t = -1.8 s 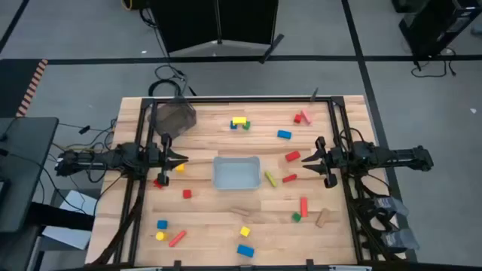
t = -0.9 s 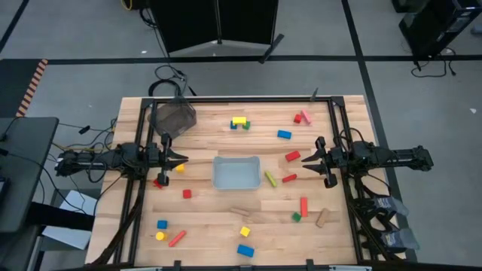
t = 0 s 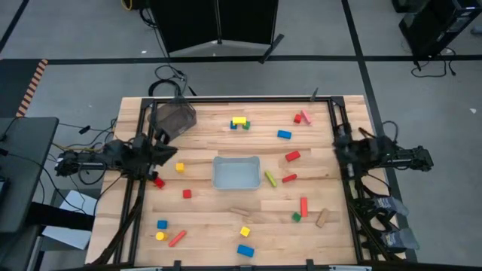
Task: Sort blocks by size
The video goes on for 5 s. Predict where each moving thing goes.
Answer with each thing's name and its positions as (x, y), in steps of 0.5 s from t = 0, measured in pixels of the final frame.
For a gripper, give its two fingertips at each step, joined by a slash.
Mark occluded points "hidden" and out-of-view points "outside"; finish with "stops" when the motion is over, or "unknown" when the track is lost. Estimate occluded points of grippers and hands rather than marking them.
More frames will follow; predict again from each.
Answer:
red rectangular block: (289, 178) (289, 178) (289, 178) (289, 178) (289, 178) (289, 178) hidden hidden hidden hidden (245, 172)
robot's left gripper: (177, 150)/(176, 152) (181, 141)/(181, 142) (195, 136)/(195, 139) (195, 128)/(196, 131) (196, 129)/(197, 132) (196, 129)/(198, 132) (198, 129)/(199, 132) (198, 129)/(199, 132) (198, 129)/(199, 132) (198, 130)/(199, 133) (201, 133)/(202, 136)
robot's right gripper: (335, 148)/(334, 142) (316, 131)/(315, 128) (306, 133)/(307, 130) (286, 148)/(287, 144) (283, 163)/(284, 158) (284, 177)/(284, 166) (287, 185)/(286, 173) (288, 186)/(288, 175) (288, 183)/(288, 178) (273, 170)/(274, 166) (242, 176)/(242, 172)

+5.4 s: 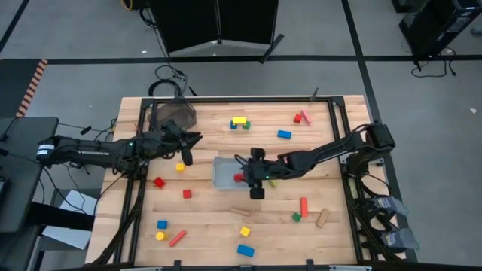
red rectangular block: (240, 177) (231, 166) stops
robot's left gripper: (201, 134)/(203, 137) (199, 134)/(201, 137) (192, 145)/(195, 150) (185, 158)/(188, 167) (181, 162)/(184, 174) (179, 166)/(181, 176) (179, 167)/(180, 173) (185, 133)/(189, 138) (174, 115)/(179, 118) (175, 105)/(189, 111) (185, 119)/(194, 128)
robot's right gripper: (240, 179)/(241, 168) (261, 158)/(265, 145) (274, 160)/(279, 150) (274, 160)/(279, 149) (274, 160)/(279, 149) (274, 160)/(279, 150) (274, 160)/(278, 150) (274, 160)/(278, 150) (273, 161)/(278, 151) (274, 160)/(278, 151) (273, 155)/(278, 145)

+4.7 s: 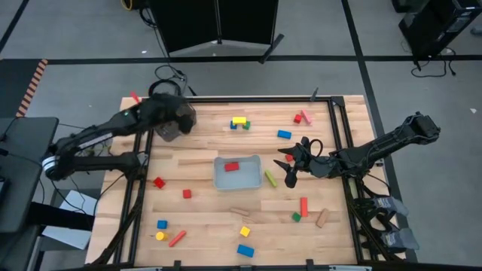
robot's left gripper: (181, 108)/(193, 116) (186, 122)/(195, 131) (187, 123)/(196, 132) (187, 124)/(196, 133) stops
robot's right gripper: (274, 160)/(278, 151) (273, 152)/(278, 143) (273, 152)/(278, 143) (274, 154)/(279, 145) (275, 154)/(281, 145) (275, 154)/(281, 145) (277, 171)/(280, 162) (270, 183)/(274, 173) (269, 183)/(274, 173) (270, 186)/(274, 176) (273, 181)/(276, 176)

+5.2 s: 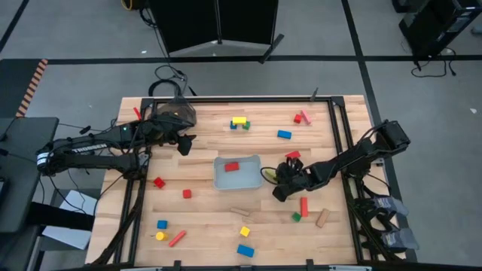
long lime green block: (272, 177) (260, 162) (247, 172) stops
robot's left gripper: (187, 127)/(196, 136) (188, 126)/(197, 135) (192, 133)/(199, 142) (188, 184)/(188, 195) (186, 185)/(187, 200) (186, 188)/(187, 198) (193, 163)/(196, 169) (180, 115)/(186, 119) (176, 112)/(187, 117) (200, 116)/(209, 125) (210, 129)/(217, 141)
robot's right gripper: (274, 178)/(276, 175) (258, 165)/(259, 162) (248, 169)/(253, 159) (248, 162)/(252, 150) (248, 163)/(252, 152) (248, 164)/(252, 153) (248, 163)/(252, 153) (249, 161)/(252, 151) (251, 158)/(256, 148) (273, 138)/(281, 131) (284, 162)/(285, 152)

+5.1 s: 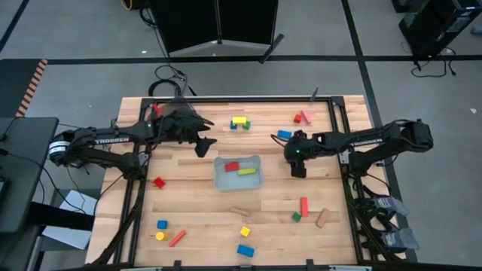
red rectangular block: hidden hidden hidden (255, 160) (242, 169) (240, 176) (239, 181) stops
robot's left gripper: (211, 129)/(217, 141) (213, 131)/(219, 143) (213, 133)/(219, 145) (213, 133)/(219, 145) (197, 142)/(203, 154) (171, 156)/(168, 171) (166, 169)/(159, 185) (166, 176)/(158, 191) (161, 176)/(154, 191) (159, 179)/(156, 185) (163, 177)/(161, 184)
robot's right gripper: (288, 163)/(288, 153) (292, 164)/(291, 154) (282, 160)/(283, 154) (250, 168)/(250, 161) (242, 174)/(242, 154) (244, 173)/(244, 155) (244, 174)/(244, 157) stops

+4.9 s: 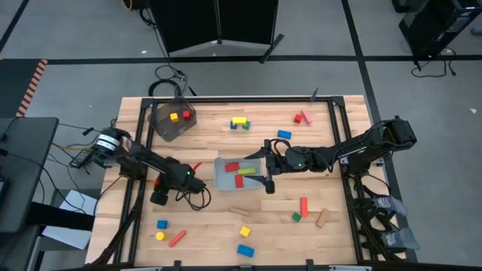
red cube: (160, 181) hidden hidden hidden (179, 122) (179, 122) hidden hidden hidden hidden hidden
robot's left gripper: (160, 180)/(158, 186) (180, 149)/(182, 155) (182, 120)/(187, 124) (176, 113)/(184, 119) (182, 102)/(191, 107) (188, 110)/(194, 115) (187, 114)/(193, 119) stops
robot's right gripper: (245, 176)/(244, 159) (244, 176)/(244, 158) (244, 174)/(245, 156) (244, 152)/(248, 137) (244, 128)/(245, 114) (238, 129)/(239, 115) (238, 127)/(238, 114) (239, 128)/(240, 115) (240, 130)/(240, 118) (239, 128)/(239, 122) (237, 124)/(236, 118)

